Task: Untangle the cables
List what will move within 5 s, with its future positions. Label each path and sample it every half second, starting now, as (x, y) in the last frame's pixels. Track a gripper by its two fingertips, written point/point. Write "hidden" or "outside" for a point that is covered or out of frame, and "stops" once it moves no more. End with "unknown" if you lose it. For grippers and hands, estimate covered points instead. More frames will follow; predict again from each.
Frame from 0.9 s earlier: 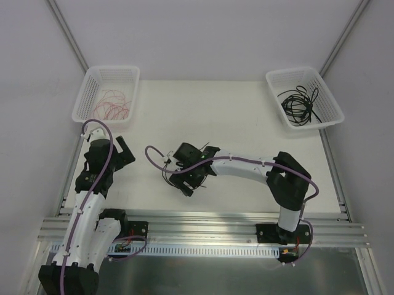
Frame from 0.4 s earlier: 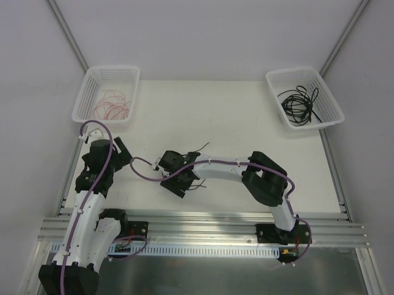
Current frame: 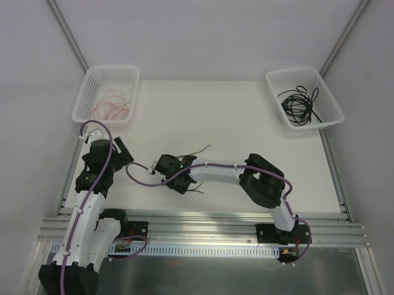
thin black cable: (188, 171) (216, 167) (247, 142) (261, 130) (269, 123) (277, 122) (276, 130) (276, 130) (276, 130) (278, 130) (285, 120)
robot's left gripper: (106, 165)/(127, 154) (107, 165)/(128, 154) (116, 165)/(137, 156) (122, 165)/(143, 158) (125, 165)/(145, 158) (126, 165)/(146, 158) stops
robot's right gripper: (182, 190)/(183, 189) (212, 174)/(212, 174) (234, 133)/(234, 133) (281, 93)/(281, 93) (281, 83)/(281, 83) (310, 59)/(313, 59) (284, 93)/(301, 94) (245, 122)/(260, 123) (238, 131)/(245, 134) (240, 137)/(242, 137) (254, 119)/(254, 119)

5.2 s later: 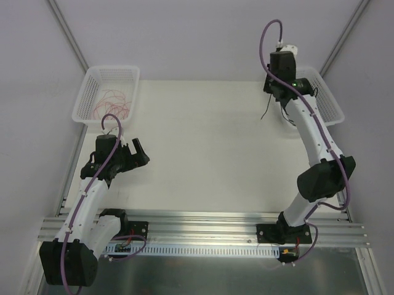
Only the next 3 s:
thin black cable: (289, 111) (311, 105) stops
robot's left gripper: (129, 164)/(148, 158) (129, 164)/(148, 158) (131, 166)/(150, 160) (133, 164)/(152, 159) (131, 159)/(150, 156) (118, 161)/(139, 160) (115, 169)/(135, 165)
robot's right gripper: (274, 85)/(274, 85) (301, 70)/(301, 70) (298, 100)/(307, 103) (301, 78)/(324, 86) (323, 117)/(351, 130) (319, 176)/(347, 187) (309, 179)/(335, 190)

